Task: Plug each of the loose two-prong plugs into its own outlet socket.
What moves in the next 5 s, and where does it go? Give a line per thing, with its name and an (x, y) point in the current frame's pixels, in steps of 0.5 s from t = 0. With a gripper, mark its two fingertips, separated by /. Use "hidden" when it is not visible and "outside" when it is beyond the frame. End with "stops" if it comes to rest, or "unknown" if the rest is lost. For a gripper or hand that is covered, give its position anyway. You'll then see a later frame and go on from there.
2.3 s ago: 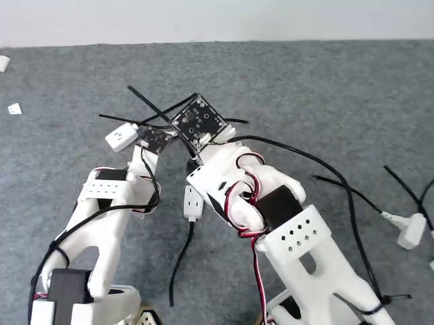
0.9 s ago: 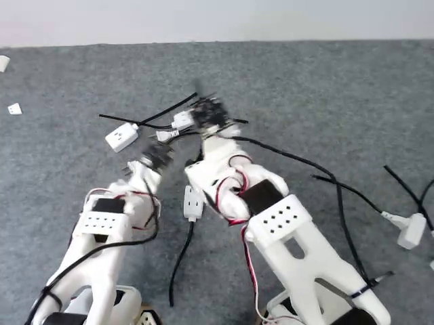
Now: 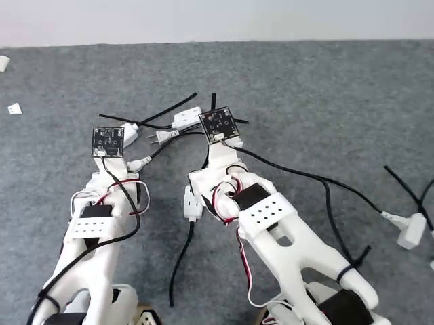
right gripper: (195, 186)/(206, 183) (193, 186)/(205, 183) (192, 187)/(204, 184) (191, 190)/(202, 186) (191, 191)/(202, 186) (190, 192)/(201, 185) (189, 193)/(200, 185) (189, 194)/(200, 186) (189, 194)/(199, 186) (187, 194)/(199, 186) (184, 200)/(201, 188)

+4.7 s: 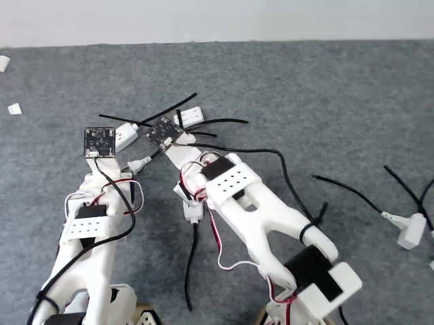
white outlet socket with black cord: (193, 204) (192, 206) (192, 206) (192, 205) (198, 207) (209, 207) (224, 204) (235, 194) hidden hidden hidden
left gripper: (119, 191)/(128, 191) (119, 191)/(128, 191) (118, 191)/(127, 191) (118, 191)/(127, 191) (118, 191)/(127, 191) (118, 191)/(127, 191) (117, 191)/(126, 191) (116, 192)/(124, 191) (115, 191)/(124, 191) (114, 186)/(129, 185) (108, 162)/(141, 158)
right gripper: (186, 194)/(198, 186) (183, 205)/(204, 189) (178, 206)/(204, 190) (182, 204)/(204, 190) (203, 197)/(224, 185) (229, 199)/(251, 186) (212, 211)/(234, 196) (224, 198)/(245, 187) (287, 180)/(308, 177) (370, 191)/(390, 195) (356, 198)/(379, 199)

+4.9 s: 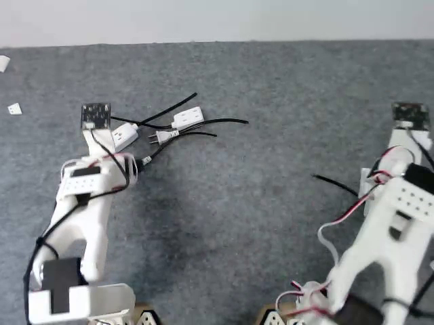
white outlet socket with black cord: (122, 137) (122, 137) (122, 137) (122, 137) (123, 136) (129, 139) (138, 144) (162, 162) (199, 218) (199, 216) (196, 211)
left gripper: (108, 169)/(144, 165) (104, 134)/(132, 131) (102, 127)/(125, 130) (113, 131)/(134, 141) (121, 130)/(142, 142) (130, 130)/(149, 140) (139, 131)/(154, 137) (163, 146)/(176, 150) (199, 202)/(214, 204) (195, 204)/(238, 206) (193, 203)/(222, 207)
right gripper: (367, 194)/(390, 196) (313, 213)/(335, 213) (307, 213)/(325, 211) (305, 215)/(323, 213) stops

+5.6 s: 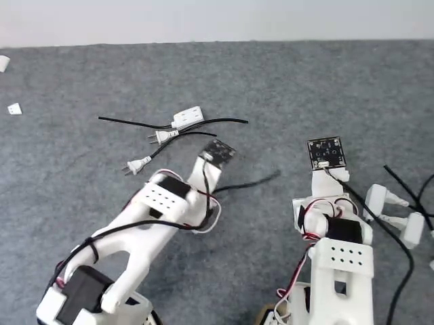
white outlet socket with black cord: (192, 205) (188, 198) (188, 198) (188, 198) (188, 198) (188, 198) (187, 195) (187, 194) (189, 191) (196, 188) (206, 185)
left gripper: (191, 200)/(203, 209) (182, 200)/(193, 202) (186, 196)/(198, 197) (183, 195)/(197, 188) (189, 215)/(201, 213) (188, 216)/(200, 213) (173, 209)/(184, 206) (165, 206)/(175, 203) (171, 198)/(180, 195) (173, 188)/(183, 185) (171, 181)/(181, 177)
right gripper: (304, 215)/(321, 213) (304, 215)/(321, 213) (300, 217)/(317, 213) (300, 217)/(317, 213) (300, 217)/(317, 213) (300, 217)/(317, 213) (300, 217)/(317, 213) (300, 217)/(317, 213) (300, 217)/(317, 213) (298, 217)/(315, 214) (294, 219)/(311, 215)

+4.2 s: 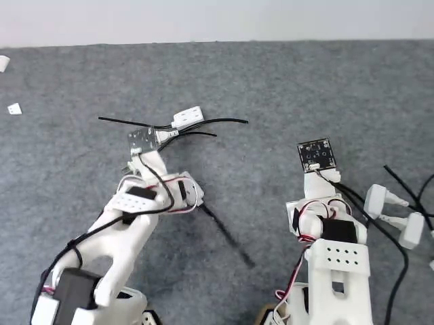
white outlet socket with black cord: (191, 190) (200, 187) (206, 185) (206, 185) (206, 185) (204, 184) (201, 184) (196, 189) (190, 197) stops
left gripper: (175, 192)/(184, 189) (172, 185)/(182, 182) (170, 190)/(180, 187) (184, 199)/(220, 196) (190, 198)/(228, 198) (191, 194)/(221, 195) (191, 191)/(213, 191) (187, 196)/(206, 196) (181, 208)/(199, 207) (173, 207)/(212, 201) (98, 184)/(134, 165)
right gripper: (300, 217)/(317, 213) (296, 218)/(313, 214) (290, 220)/(307, 215) (289, 220)/(306, 215) (289, 220)/(306, 215) (289, 220)/(306, 215) (289, 220)/(306, 215) (289, 220)/(306, 216) (289, 221)/(306, 216) (283, 219)/(300, 215) (213, 192)/(229, 186)

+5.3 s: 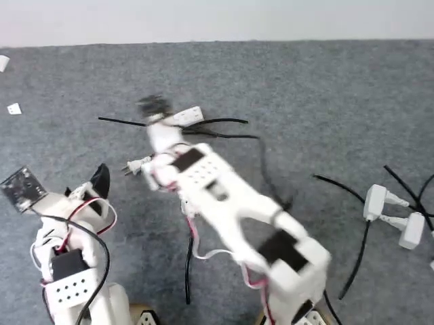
white two-prong plug with black cord: (138, 165) (138, 165) (138, 165) (137, 163) (136, 160) (138, 161) (138, 161) (138, 161) (138, 168) (145, 213) (145, 211)
right gripper: (159, 178)/(174, 171) (153, 173)/(164, 160) (143, 153)/(162, 150) (142, 154)/(161, 151) (141, 156)/(160, 152) (153, 150)/(168, 147) (143, 158)/(159, 153) (140, 155)/(153, 156) (142, 160)/(151, 160) (142, 198)/(150, 194) (140, 194)/(153, 190)

